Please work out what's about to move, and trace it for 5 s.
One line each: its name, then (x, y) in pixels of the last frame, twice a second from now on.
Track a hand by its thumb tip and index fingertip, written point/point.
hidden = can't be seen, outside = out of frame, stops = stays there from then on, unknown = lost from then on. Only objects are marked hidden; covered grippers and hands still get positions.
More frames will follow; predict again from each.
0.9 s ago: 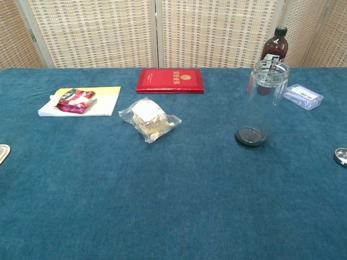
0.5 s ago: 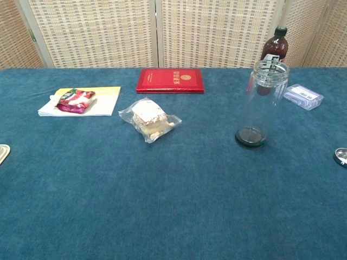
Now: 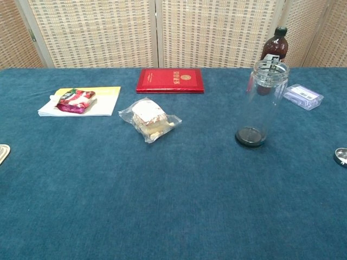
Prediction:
round metal tea strainer: (345, 158) (345, 158) (345, 158) (345, 158) (345, 158) (345, 158) (345, 158) (345, 158) (346, 162) (346, 155) (346, 116)
right robot hand: outside outside outside outside outside outside (346, 152)/(346, 149) (346, 154)/(346, 152) (346, 155)/(346, 153) (346, 147)/(346, 145) (346, 107)/(346, 104)

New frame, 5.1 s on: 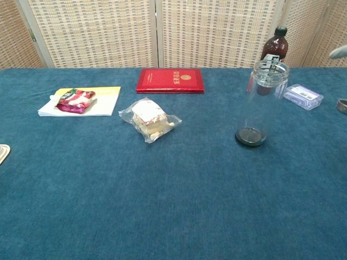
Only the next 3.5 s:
round metal tea strainer: (346, 107) (329, 56) (296, 49) (280, 56) (275, 61) (275, 63) (270, 74) (270, 74)
right robot hand: (346, 97)/(346, 94) (337, 44)/(333, 43) (300, 37)/(296, 36) (283, 44)/(280, 43) (278, 50)/(275, 50) (279, 55)/(277, 53) (285, 57)/(267, 50) (314, 40)/(290, 26)

